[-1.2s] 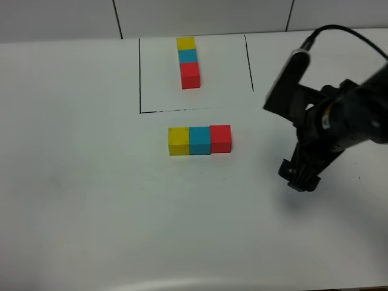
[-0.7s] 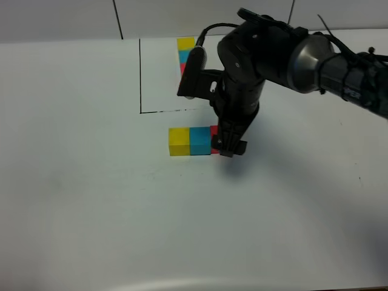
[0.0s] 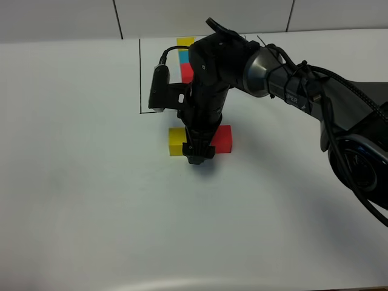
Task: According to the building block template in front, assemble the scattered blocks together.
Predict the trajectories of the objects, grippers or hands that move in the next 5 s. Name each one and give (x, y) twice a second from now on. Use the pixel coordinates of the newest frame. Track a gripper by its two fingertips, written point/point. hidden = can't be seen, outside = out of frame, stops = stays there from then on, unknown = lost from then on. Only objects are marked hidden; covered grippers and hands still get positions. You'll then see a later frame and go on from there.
yellow block: (179, 141) (181, 139) (185, 124) (182, 115) hidden hidden (214, 127) stops
red block: (221, 139) (222, 138) (223, 138) (215, 146) (215, 158) (218, 163) stops
black gripper: (196, 162)/(201, 122) (203, 154)/(203, 131) (200, 146)/(210, 124) (195, 145)/(216, 133) (200, 152)/(226, 148) (197, 159)/(234, 153) (194, 141)/(246, 127) (240, 74)/(296, 68) (309, 51)/(366, 52) outside outside

